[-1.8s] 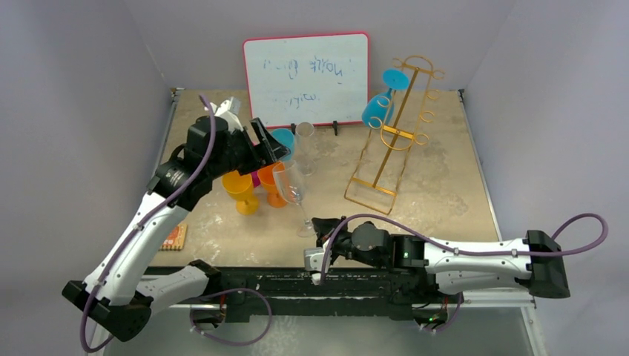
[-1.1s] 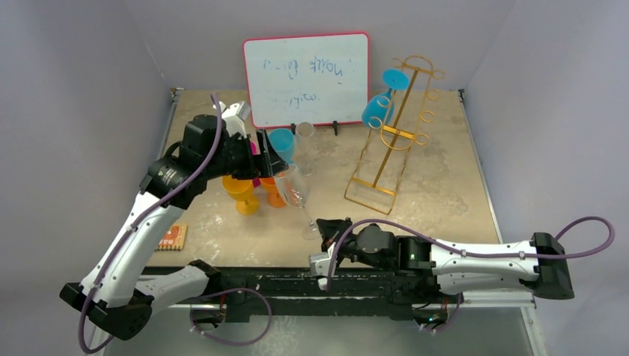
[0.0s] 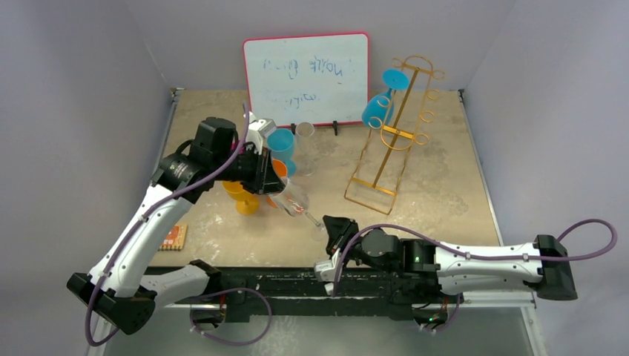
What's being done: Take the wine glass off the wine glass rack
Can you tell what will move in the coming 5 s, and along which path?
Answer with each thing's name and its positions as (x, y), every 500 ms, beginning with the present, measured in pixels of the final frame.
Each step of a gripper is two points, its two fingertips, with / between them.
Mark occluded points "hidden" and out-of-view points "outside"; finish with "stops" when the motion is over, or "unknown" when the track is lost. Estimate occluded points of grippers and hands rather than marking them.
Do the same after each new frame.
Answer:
clear wine glass: (296, 203) (297, 195) (300, 181) (310, 185) (308, 180) (303, 181) stops
robot's left gripper: (285, 189)/(287, 190) (284, 179)/(286, 180) (285, 164)/(287, 165) (297, 172)/(300, 172) (296, 166)/(298, 166) (292, 166)/(300, 168) (290, 156)/(303, 158) (250, 152)/(277, 149) (229, 161)/(258, 154) (214, 172)/(243, 164) (211, 176)/(239, 167)
robot's right gripper: (323, 221)/(322, 218) (329, 219)/(333, 199) (335, 222)/(350, 193) (331, 212)/(354, 200) (328, 216)/(353, 214) (346, 214)/(367, 218) (339, 213)/(364, 209) (302, 147)/(338, 137) (403, 56)/(439, 64) (396, 74)/(415, 82) (397, 76)/(413, 86)

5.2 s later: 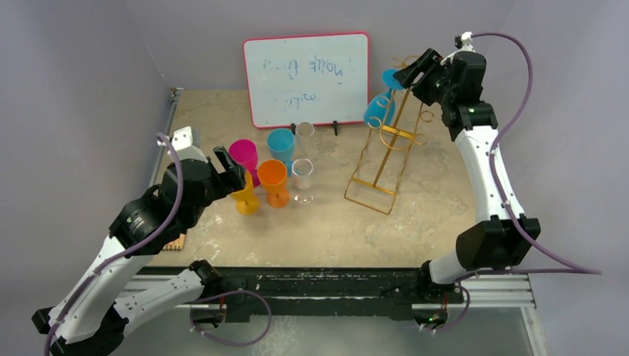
blue wine glass: (383, 100) (390, 99) (394, 97) (392, 95) (392, 91) (389, 87) (379, 91) (366, 85) (349, 78) (334, 97) (313, 160)
robot's left gripper: (214, 175)/(243, 167) (216, 176)/(245, 167) (219, 175)/(247, 167) (218, 174)/(247, 166) (224, 174)/(253, 166) (230, 172)/(260, 165) (230, 172)/(259, 165) (227, 172)/(256, 163) (225, 172)/(253, 163) (216, 165)/(244, 153) (215, 167)/(243, 152)
robot's right gripper: (397, 74)/(411, 85) (398, 79)/(404, 85) (402, 79)/(402, 79) (397, 77)/(397, 77) (394, 72)/(394, 72) (388, 68)/(388, 68) (382, 71)/(382, 71) (362, 70)/(362, 70) (350, 66)/(350, 66) (336, 119)/(336, 119) (326, 196)/(326, 196)

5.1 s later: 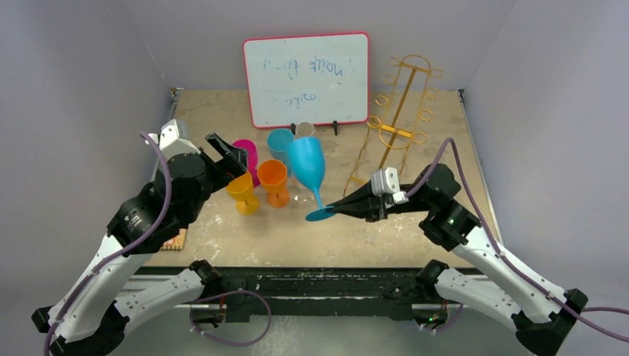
blue wine glass: (309, 173) (313, 197) (318, 197) (318, 196) (315, 195) (311, 193) (308, 191) (306, 194) (304, 196) (300, 193) (296, 191)
robot's left gripper: (218, 165)/(245, 150) (235, 167)/(262, 154) (261, 169)/(287, 158) (277, 168)/(298, 158) (291, 171)/(309, 167) (292, 170)/(305, 167) (298, 170)/(300, 170) (296, 172)/(296, 172) (292, 173)/(293, 173) (289, 172)/(290, 172) (283, 169)/(284, 169)
robot's right gripper: (327, 207)/(327, 207) (329, 240)/(329, 240) (333, 235)/(333, 235) (334, 237)/(334, 237) (331, 234)/(331, 234) (333, 232)/(333, 232) (328, 228)/(328, 228) (330, 229)/(329, 220) (329, 239)/(327, 228) (329, 240)/(327, 219) (324, 219)/(335, 188)

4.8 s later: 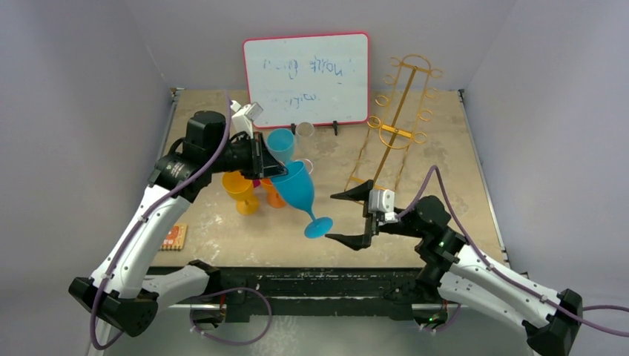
blue wine glass: (298, 193) (296, 192) (300, 198) (298, 197) (295, 206) (286, 212) (278, 214) stops
robot's left gripper: (286, 171)/(287, 171) (282, 172)/(283, 172) (286, 176)/(287, 176) (285, 175)/(287, 175) (281, 196)/(282, 197) (268, 196)/(269, 196) (259, 195)/(260, 195) (259, 199)/(262, 199) (256, 199)/(263, 198) (253, 189)/(265, 189) (206, 171)/(233, 159)
robot's right gripper: (325, 233)/(330, 197) (319, 211)/(332, 190) (314, 212)/(321, 198) (311, 216)/(317, 202) (315, 210)/(324, 192) (317, 194)/(332, 179) (315, 187)/(332, 178) (314, 188)/(331, 181) (317, 184)/(336, 181) (325, 193)/(348, 195) (320, 173)/(343, 164)

